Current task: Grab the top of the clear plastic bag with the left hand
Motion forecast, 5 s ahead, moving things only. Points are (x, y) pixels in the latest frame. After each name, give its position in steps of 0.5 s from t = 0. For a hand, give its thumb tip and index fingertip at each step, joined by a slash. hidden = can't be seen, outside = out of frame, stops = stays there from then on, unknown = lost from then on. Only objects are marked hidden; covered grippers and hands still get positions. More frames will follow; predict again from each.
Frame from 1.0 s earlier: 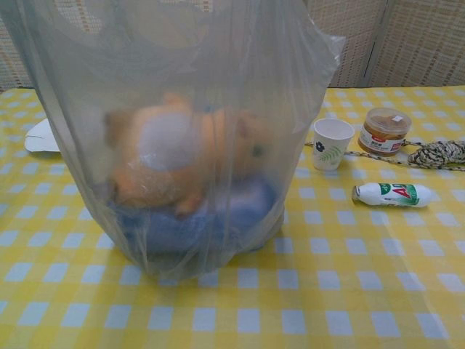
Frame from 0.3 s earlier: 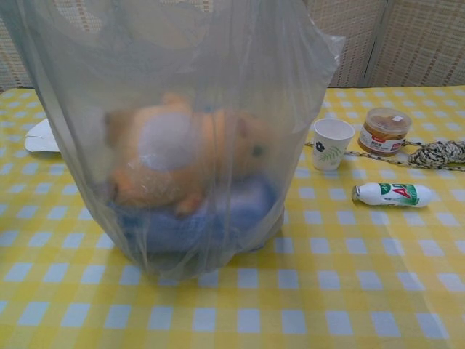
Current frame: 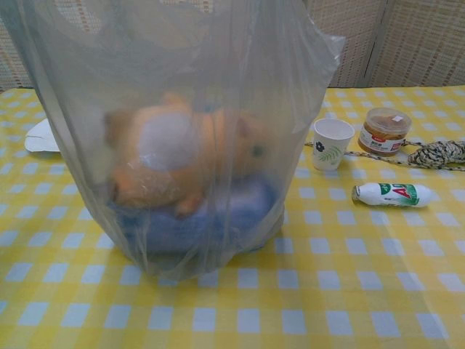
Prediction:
clear plastic bag with plush toy and blue basket: (179, 125) (178, 125) (177, 125) (177, 125) (178, 125) (183, 127) (187, 129) (187, 129) (185, 128) (192, 128) (205, 126)
left black five-fingered robot hand: outside outside outside outside outside (57, 96)/(174, 0) (82, 96)/(193, 0) (94, 71)/(201, 0) (73, 25)/(210, 0) (111, 19)/(247, 0) (149, 0)/(298, 0)

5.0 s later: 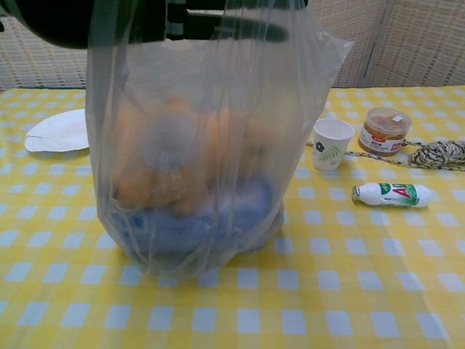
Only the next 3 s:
clear plastic bag with plush toy and blue basket: (205, 126) (217, 124) (220, 126) (216, 124) (209, 125) (198, 130) (185, 128)

